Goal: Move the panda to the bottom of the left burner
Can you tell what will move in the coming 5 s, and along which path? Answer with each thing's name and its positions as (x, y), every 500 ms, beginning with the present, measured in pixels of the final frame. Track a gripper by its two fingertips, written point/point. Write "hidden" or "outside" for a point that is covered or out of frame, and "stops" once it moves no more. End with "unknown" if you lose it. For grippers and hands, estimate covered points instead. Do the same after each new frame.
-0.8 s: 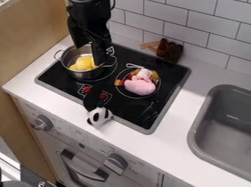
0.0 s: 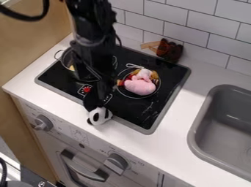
black and white plush panda: (96, 108) (96, 108) (96, 108) (92, 111) (86, 109) (63, 92) (36, 74) (33, 76) (38, 79) stops
black robot gripper: (80, 80)/(102, 99) (82, 88)/(104, 107) (85, 95)/(105, 112) (88, 100)/(98, 110) (83, 97)/(91, 104) (61, 79)/(68, 85) (36, 63)/(42, 68) (32, 66)/(37, 70) (37, 71)/(42, 75) (34, 74)/(42, 81) (35, 67)/(47, 80)

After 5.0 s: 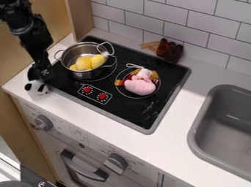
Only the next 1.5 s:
black robot gripper: (35, 67)/(47, 80) (36, 51)/(53, 68) (55, 38)/(79, 49) (82, 32)/(110, 41)

